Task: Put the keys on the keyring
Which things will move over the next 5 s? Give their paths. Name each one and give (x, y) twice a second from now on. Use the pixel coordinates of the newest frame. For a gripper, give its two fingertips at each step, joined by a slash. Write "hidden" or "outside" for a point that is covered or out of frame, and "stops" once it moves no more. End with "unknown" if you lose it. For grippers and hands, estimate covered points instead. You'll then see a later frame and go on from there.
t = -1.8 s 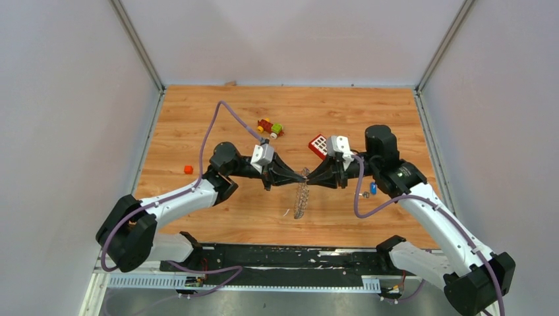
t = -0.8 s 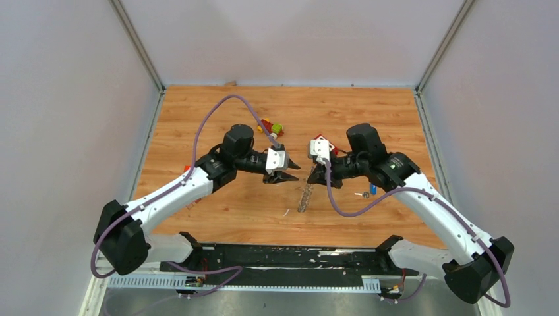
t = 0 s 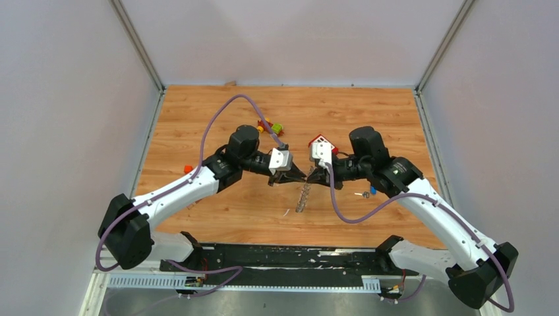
large wire keyring with small rings: (305, 190) (305, 191) (301, 189) (300, 191) (301, 193) (301, 192) (300, 186) (294, 180) (292, 178) (297, 175) (295, 174)
robot's left gripper: (306, 178)/(306, 181) (305, 181)/(305, 181) (301, 177)/(301, 177) (299, 179)/(299, 179) (300, 181)/(300, 181) (301, 181)/(301, 181) (298, 173)/(298, 179) (294, 159)/(294, 167) (289, 158)/(289, 164) (292, 158)/(292, 162) (294, 158)/(294, 160)
robot's right gripper: (307, 181)/(307, 180) (306, 180)/(306, 180) (304, 181)/(304, 176) (303, 180)/(303, 174) (302, 180)/(302, 175) (301, 179)/(301, 177) (302, 175)/(302, 174) (294, 163)/(294, 162) stops

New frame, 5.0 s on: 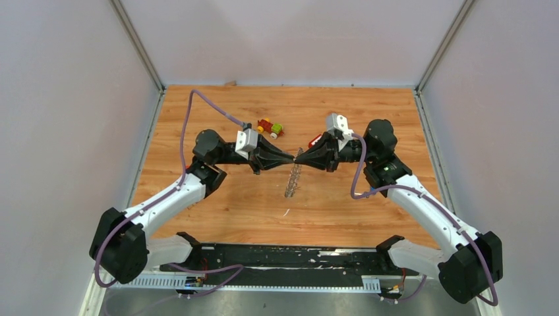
large wire keyring with small rings: (294, 174) (292, 177) (291, 175) (289, 180) (288, 186) (279, 196) (281, 197) (284, 196) (287, 201) (289, 200) (288, 193)
robot's left gripper: (294, 158)/(294, 160) (294, 161)/(294, 161) (292, 159)/(292, 159) (289, 168)/(289, 168) (288, 173)/(288, 173) (279, 187)/(279, 187) (276, 192)/(276, 192) (286, 181)/(286, 181) (289, 182)/(289, 182) stops
robot's right gripper: (294, 160)/(294, 159) (294, 160)/(294, 160) (296, 163)/(296, 156) (295, 165)/(296, 158) (295, 175)/(294, 167) (298, 180)/(297, 173) (296, 184)/(295, 178) (295, 185)/(293, 176) (294, 185)/(293, 178) (291, 187)/(290, 182) (290, 184)/(290, 183)

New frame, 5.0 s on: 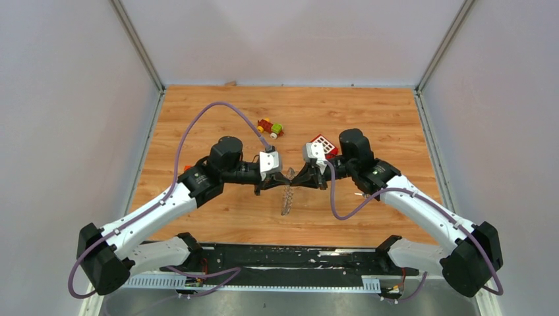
large wire keyring with small rings: (288, 192) (291, 189) (291, 188) (290, 189) (287, 186) (281, 192) (274, 192) (273, 192) (276, 193) (286, 196) (289, 196)
robot's left gripper: (290, 183)/(290, 183) (286, 168)/(286, 176) (288, 172)/(288, 180) (290, 175)/(290, 175) (286, 176)/(286, 176) (279, 181)/(279, 181) (271, 183)/(271, 183) (269, 187)/(269, 187) (274, 186)/(274, 186) (285, 185)/(285, 185) (288, 186)/(288, 186)
robot's right gripper: (290, 183)/(290, 183) (290, 180)/(290, 180) (290, 174)/(290, 173) (290, 174)/(290, 173) (291, 174)/(291, 170) (294, 178)/(293, 171) (294, 179)/(293, 173) (293, 179)/(293, 174) (293, 183)/(293, 177) (293, 189)/(291, 181) (292, 189)/(291, 182)

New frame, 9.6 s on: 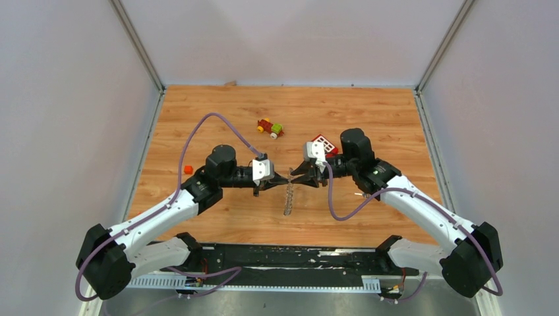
robot's right gripper: (291, 181)/(290, 175) (289, 182)/(289, 178) (290, 181)/(289, 181) (289, 182)/(289, 181) (289, 182)/(289, 181) (289, 182)/(289, 182) (306, 176)/(309, 154) (351, 170)/(362, 156) (368, 198)/(372, 184) (372, 201)/(374, 188) (371, 194)/(371, 192)

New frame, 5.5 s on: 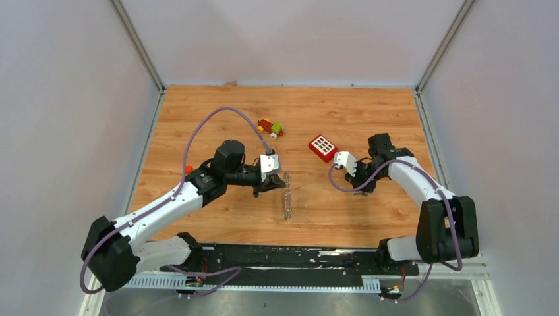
key with blue tag: (367, 191) hidden (368, 193) (367, 195) (365, 197) (366, 197) (362, 195) (352, 194) (348, 196) hidden (353, 196)
robot's right gripper: (354, 190)/(355, 186) (362, 199)/(366, 185) (370, 196)/(372, 188) (361, 195)/(362, 194) (359, 199)/(362, 189) (363, 200)/(366, 192) (361, 196)/(362, 195) (346, 192)/(346, 190) (351, 196)/(352, 190) (349, 203)/(350, 191) (346, 200)/(346, 191)

